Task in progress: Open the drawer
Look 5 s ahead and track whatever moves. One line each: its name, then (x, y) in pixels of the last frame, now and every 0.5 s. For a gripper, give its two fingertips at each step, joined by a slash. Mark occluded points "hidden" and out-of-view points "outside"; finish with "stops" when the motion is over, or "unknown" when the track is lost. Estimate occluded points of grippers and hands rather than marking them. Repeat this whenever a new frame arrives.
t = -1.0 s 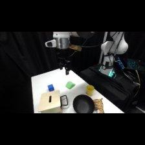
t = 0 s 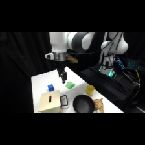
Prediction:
wooden drawer with red front and black handle: (56, 103) (56, 103) (56, 103) (56, 103) (56, 103) (56, 103) (57, 103) (60, 102) (64, 100) (68, 98) (70, 97)
wooden box with slot: (50, 103) (50, 103) (50, 103) (50, 103) (50, 103) (50, 103) (51, 103) (51, 102) (54, 102) (57, 101) (58, 101)
black bowl: (84, 104) (84, 104) (84, 104) (84, 104) (84, 104) (84, 104) (84, 104) (84, 104) (85, 105) (86, 105) (87, 105)
gripper: (60, 76)/(64, 83) (60, 81)/(63, 88) (61, 86)/(64, 93) (62, 89)/(65, 97) (63, 92)/(65, 99) (63, 93)/(66, 101) (64, 93)/(66, 101) (66, 93)/(68, 100) (71, 90)/(74, 97) (73, 88)/(77, 94) (74, 87)/(77, 93)

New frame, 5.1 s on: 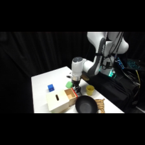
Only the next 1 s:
gripper: (74, 87)/(77, 93) (73, 85)/(77, 91) (74, 80)/(79, 86)

